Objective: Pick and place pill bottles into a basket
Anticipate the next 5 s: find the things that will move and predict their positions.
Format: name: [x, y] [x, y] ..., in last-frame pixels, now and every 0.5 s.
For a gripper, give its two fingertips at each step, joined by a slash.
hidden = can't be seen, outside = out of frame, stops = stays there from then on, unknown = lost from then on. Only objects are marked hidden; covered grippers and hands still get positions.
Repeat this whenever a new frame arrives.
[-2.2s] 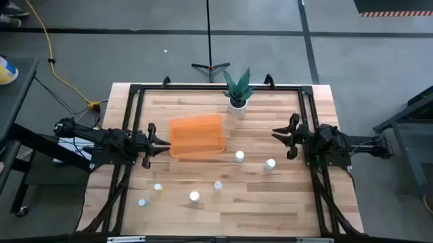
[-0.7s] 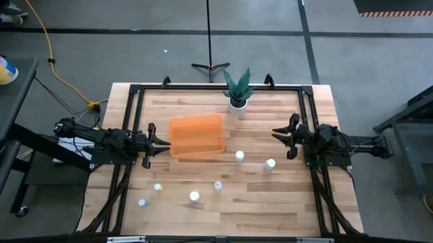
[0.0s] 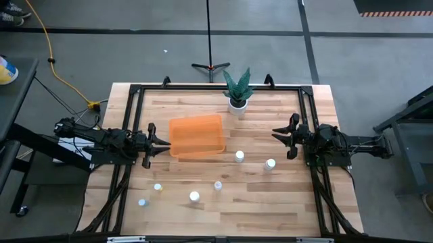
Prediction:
robot's right gripper: [272, 134]/[273, 130] [272, 134]/[273, 130] [272, 134]/[273, 130] [272, 134]/[273, 130] [272, 135]/[273, 132] [275, 131]/[275, 127] [266, 137]/[266, 126] [259, 148]/[260, 138] [264, 162]/[266, 153] [267, 169]/[271, 161] [267, 166]/[269, 156]

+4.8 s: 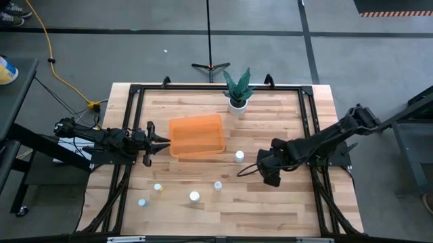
white pill bottle: hidden hidden hidden hidden hidden hidden [231, 151] [218, 136] [213, 138] [214, 140] hidden
robot's right gripper: [267, 169]/[269, 160] [267, 166]/[269, 155] [269, 168]/[271, 157] [268, 168]/[271, 158] [269, 168]/[270, 161] [262, 166]/[262, 159] [239, 156]/[238, 149] [221, 139]/[220, 132] [216, 140]/[215, 134] [219, 144]/[218, 137] [218, 146]/[217, 139]

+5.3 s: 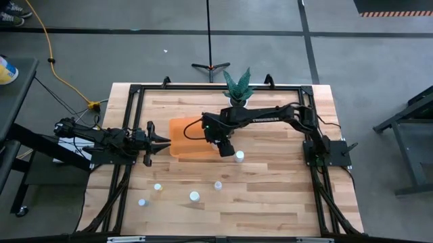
white pill bottle: [239, 157] [239, 157] [239, 157] hidden hidden hidden hidden hidden hidden hidden [210, 130]
robot's right gripper: [218, 146]/[217, 140] [219, 148]/[217, 139] [223, 145]/[222, 136] [234, 153]/[233, 143] [237, 159]/[237, 150] [237, 159]/[237, 151] [239, 158]/[239, 149] [240, 159]/[239, 150] [238, 158]/[237, 152] [215, 146]/[213, 139] [213, 132]/[212, 126]

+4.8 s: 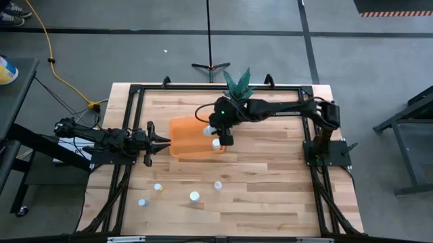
robot's right gripper: [212, 133]/[211, 126] [214, 133]/[213, 126] [217, 135]/[216, 129] [219, 136]/[218, 129] [219, 134]/[218, 127] [218, 134]/[217, 127] [218, 133]/[217, 125] [213, 128]/[213, 117] [208, 159]/[206, 146] [215, 180]/[212, 166] [219, 189]/[215, 177]

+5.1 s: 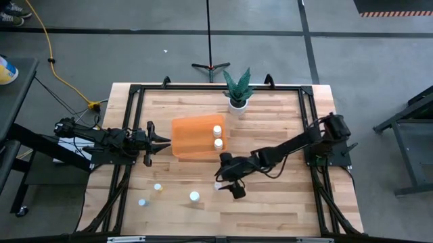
small white pill bottle: [218, 186] [218, 186] [218, 185] [216, 180] [206, 136] [206, 136] [206, 140] stops
robot's right gripper: [218, 190]/[214, 177] [218, 191]/[213, 179] [217, 190]/[214, 181] [211, 182]/[208, 177] [204, 140]/[203, 134] [201, 139]/[200, 133] [205, 143]/[204, 137] [204, 144]/[203, 139] [204, 145]/[203, 137] [195, 163]/[192, 155] [196, 188]/[190, 177]

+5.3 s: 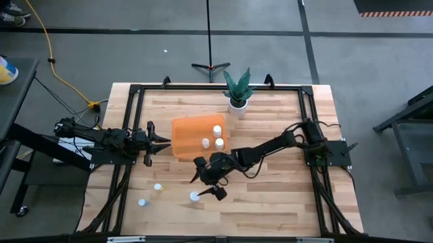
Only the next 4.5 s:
wide-capped white pill bottle: [194, 197] [192, 196] [191, 194] [191, 194] [190, 192] [188, 190] [188, 173] [189, 156] [189, 139] [193, 144]
robot's right gripper: [197, 196]/[190, 184] [196, 199]/[190, 188] [192, 198]/[187, 186] [191, 199]/[187, 187] [190, 197]/[187, 186] [187, 193]/[185, 186] [184, 157]/[183, 151] [185, 141]/[185, 135] [187, 143]/[187, 135] [186, 137]/[186, 129]

